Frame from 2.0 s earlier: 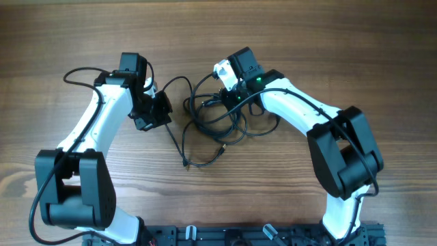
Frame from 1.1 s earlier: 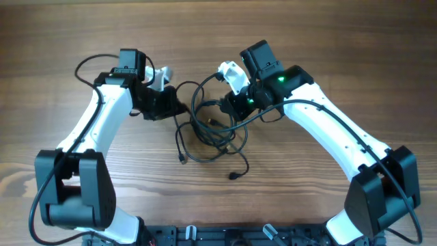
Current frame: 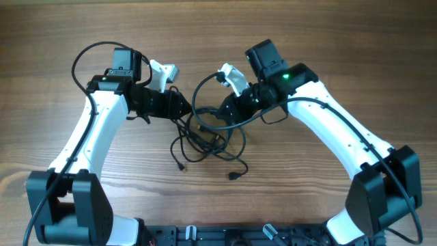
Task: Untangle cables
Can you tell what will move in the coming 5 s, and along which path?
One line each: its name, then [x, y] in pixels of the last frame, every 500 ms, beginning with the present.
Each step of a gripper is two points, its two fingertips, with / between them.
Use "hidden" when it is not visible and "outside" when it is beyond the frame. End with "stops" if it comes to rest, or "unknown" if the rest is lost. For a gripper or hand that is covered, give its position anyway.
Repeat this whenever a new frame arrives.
black cable with silver plug: [202, 135] [205, 137] [201, 138] [206, 145] [210, 150] [212, 152] [207, 148] [196, 131] [185, 114] [185, 109] [201, 89]
black cable with gold plugs: [212, 136] [214, 135] [207, 138] [219, 145] [224, 146] [224, 147] [221, 146] [212, 140] [202, 133] [202, 128] [220, 115]
dark cable with black plugs: [220, 141] [222, 140] [215, 144] [228, 149] [234, 150] [234, 150] [230, 150] [218, 146] [206, 141] [204, 138] [219, 117]
robot's left gripper: [178, 107]/[191, 109] [183, 112]/[196, 117] [182, 102]/[194, 103] [195, 107]/[205, 108] [197, 116]/[209, 119] [203, 125]/[217, 132] [207, 120]/[207, 120] [194, 59]/[194, 59] [167, 52]/[167, 52] [161, 52]/[161, 52] [152, 81]/[152, 81]
robot's right gripper: [218, 114]/[219, 114] [221, 112]/[222, 111] [214, 120]/[215, 120] [224, 86]/[230, 87] [252, 84]/[274, 90] [253, 87]/[276, 90] [253, 87]/[276, 90] [231, 73]/[247, 68] [204, 91]/[211, 71] [175, 91]/[178, 85] [231, 61]/[231, 61]

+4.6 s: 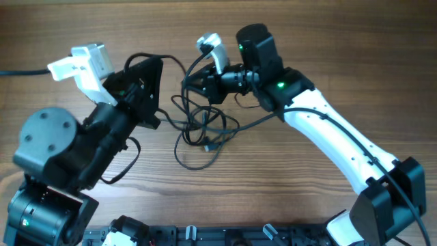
black cable with silver plug: [186, 109] [206, 82] [221, 67] [229, 74] [256, 72] [333, 63] [398, 77] [404, 97] [410, 118] stops
black cable with gold plugs: [203, 127] [226, 110] [246, 115] [259, 152] stops
dark cable with black plugs: [205, 137] [224, 110] [246, 106] [270, 137] stops
robot's left gripper: [158, 59]/[158, 59] [158, 80]/[158, 80] [153, 77]/[153, 77] [154, 76]/[154, 76] [194, 73]/[197, 73] [208, 31]/[221, 32] [201, 60]/[215, 60] [199, 64]/[214, 64] [197, 73]/[212, 73] [231, 118]/[243, 120] [244, 146]/[256, 152]
robot's right gripper: [186, 83]/[186, 83] [236, 54]/[236, 54] [260, 16]/[260, 16] [266, 26]/[266, 26] [270, 61]/[270, 61] [371, 22]/[371, 22] outside [432, 57]/outside [371, 44]/[393, 63] [341, 48]/[367, 62] [341, 50]/[368, 64]

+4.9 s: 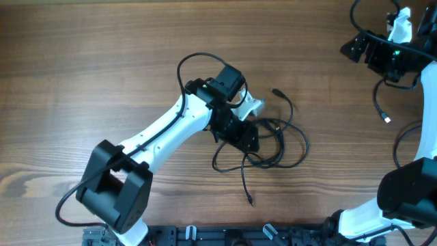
black cable with gold plugs: [259, 152] [254, 142] [249, 132] [244, 122] [228, 109] [211, 96] [193, 80] [172, 60] [163, 73] [143, 75] [151, 97]
dark cable with black plugs: [272, 135] [269, 128] [267, 120] [265, 112] [247, 111] [228, 110] [217, 111] [218, 114] [210, 119] [206, 120] [206, 120]
robot's left gripper: [246, 142]/[258, 149] [249, 157]/[258, 163] [251, 158]/[251, 158] [249, 98]/[250, 98] [174, 59]/[174, 59] [162, 43]/[162, 43] [173, 53]/[173, 53] outside [101, 35]/[101, 35] [69, 23]/[69, 23] [73, 44]/[73, 44]
robot's right gripper: [341, 50]/[368, 64] [342, 50]/[368, 64] [342, 50]/[368, 65] [341, 51]/[368, 65] [313, 52]/[337, 60] [250, 72]/[273, 65] [232, 78]/[254, 69] [230, 79]/[254, 71] [229, 75]/[253, 67] [220, 83]/[243, 72] [211, 96]/[234, 97]

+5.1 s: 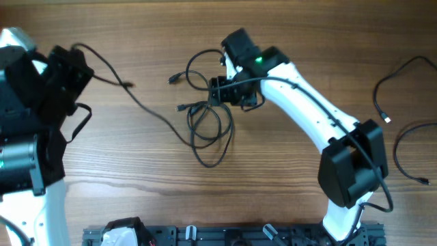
black cable with gold plugs: [154, 103] [157, 108] [160, 114] [160, 115] [162, 118] [164, 121] [162, 116] [154, 94] [137, 61] [137, 62] [140, 69]
dark cable with black plugs: [206, 120] [206, 120] [206, 120] [206, 120] [207, 123] [209, 127] [205, 128] [203, 127] [198, 125] stops
robot's left gripper: [82, 54]/[82, 54] [95, 64]/[95, 64] [95, 65]/[95, 65] [95, 66]/[95, 66] [95, 67]/[95, 67] [95, 67]/[96, 67] [96, 68]/[96, 68] [94, 14]/[94, 14] [33, 7]/[33, 7] outside [54, 2]/[54, 1]
robot's right gripper: [209, 102]/[233, 103] [214, 109]/[228, 111] [215, 115]/[226, 113] [216, 118]/[225, 116] [220, 121]/[221, 121] [229, 126]/[230, 126] [220, 116]/[224, 114] [211, 119]/[228, 116] [205, 110]/[224, 109] [185, 112]/[202, 114] [193, 126]/[199, 126]

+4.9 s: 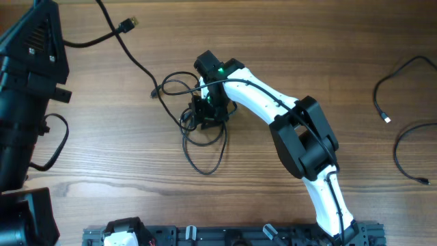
black cable with gold plugs: [138, 66] [153, 94] [170, 117] [192, 87] [203, 78] [218, 91] [236, 96] [298, 90] [360, 84] [389, 91] [403, 115]
dark cable with black plugs: [197, 127] [208, 136] [219, 143] stops
robot's left gripper: outside [76, 9]/[77, 9] [106, 29]/[106, 29] [169, 41]/[169, 41] [194, 52]/[194, 52] [199, 51]/[199, 51] [199, 51]/[202, 51] [161, 62]/[179, 55] [155, 63]/[174, 56] stops
robot's right gripper: [192, 126]/[201, 127] [214, 133]/[215, 133] [237, 139]/[237, 139] [236, 60]/[236, 60] [208, 50]/[208, 50] [202, 60]/[203, 55] [198, 58]/[199, 57] [272, 35]/[272, 35] [390, 33]/[390, 33] [432, 56]/[433, 56] [433, 49]/outside

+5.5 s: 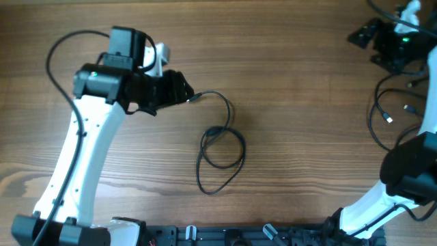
dark cable with black plugs: [219, 143] [219, 143] [219, 143] [219, 143] [221, 132] [220, 93] [198, 104] [210, 97] [222, 89] [280, 98] [350, 111]
robot's left gripper: [176, 98]/[193, 93] [185, 132]/[198, 131] [197, 141]/[206, 141] [200, 140]/[209, 141] [204, 141]/[204, 141] [201, 69]/[201, 69] [194, 79]/[195, 79] [191, 57]/[191, 57] [192, 57]/[192, 57] [171, 86]/[176, 73] [167, 87]/[175, 80]
robot's right gripper: [346, 39]/[369, 57] [326, 43]/[353, 57] [327, 43]/[354, 57] [327, 43]/[354, 57] [327, 45]/[355, 58] [312, 52]/[339, 63] [261, 61]/[281, 59] [221, 80]/[238, 63] [215, 75]/[216, 73] [275, 19]/[275, 19] [434, 25]/[435, 26]

